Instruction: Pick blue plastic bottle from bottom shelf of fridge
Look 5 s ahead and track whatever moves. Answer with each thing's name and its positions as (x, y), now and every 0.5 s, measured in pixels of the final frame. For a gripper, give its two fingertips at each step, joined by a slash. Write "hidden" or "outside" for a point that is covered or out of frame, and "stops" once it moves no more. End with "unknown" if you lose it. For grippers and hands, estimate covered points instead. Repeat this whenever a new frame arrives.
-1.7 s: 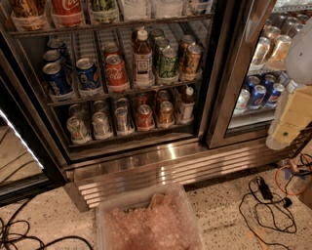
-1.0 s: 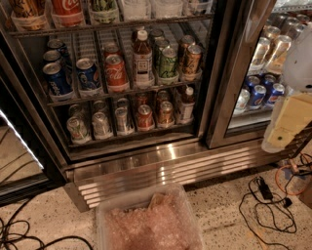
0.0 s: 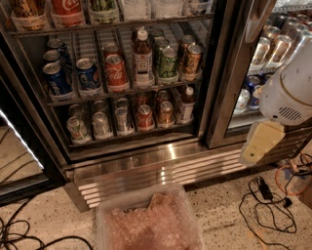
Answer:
robot gripper with yellow fingers: (244, 163)/(258, 93) (231, 160)/(246, 93) (218, 156)/(235, 93) (210, 157)/(226, 99) (210, 156)/(224, 104) (211, 156)/(225, 105) (207, 152)/(225, 104) (200, 149)/(224, 104) (192, 150)/(218, 111) (189, 154)/(214, 115) (187, 157)/(210, 120)

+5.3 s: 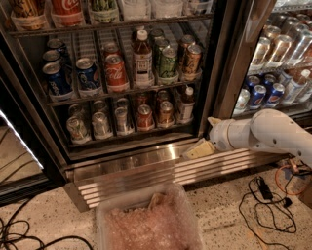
robot gripper with yellow fingers: (184, 156)/(209, 119) (175, 158)/(199, 125) (166, 162)/(194, 132) (161, 164)/(192, 135) (160, 161)/(193, 133) (157, 154)/(192, 128) (156, 147)/(193, 123) (157, 143)/(194, 122) (157, 141)/(195, 123) stops

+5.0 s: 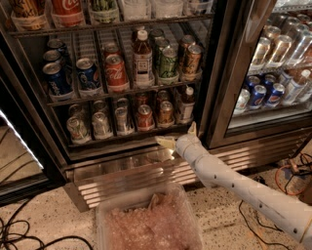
robot gripper with yellow fingers: (156, 139)/(195, 123) (157, 137)/(195, 121) (158, 134)/(197, 120) (163, 129)/(196, 118) (165, 126)/(198, 117) (169, 122)/(197, 115) (171, 121)/(194, 115) (171, 119)/(193, 114) (173, 117)/(194, 113) (175, 114)/(196, 110) (175, 114)/(196, 110)

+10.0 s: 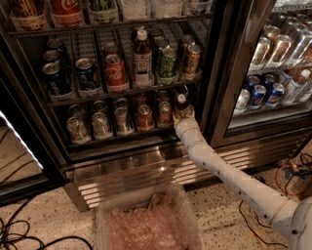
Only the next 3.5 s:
plastic tea bottle with white cap: (182, 109) (183, 110) (183, 110) (180, 111) (177, 113) (175, 114) stops
plastic tea bottle with white cap: (181, 95) (181, 96) (181, 97) (183, 100) (185, 104) (186, 106) stops
robot gripper with yellow fingers: (174, 114)/(192, 108) (174, 114)/(192, 107) (174, 114)/(192, 107) (171, 118)/(189, 108) (169, 121)/(187, 109) (166, 124)/(185, 111) (165, 126)/(184, 113) (165, 127)/(183, 114)

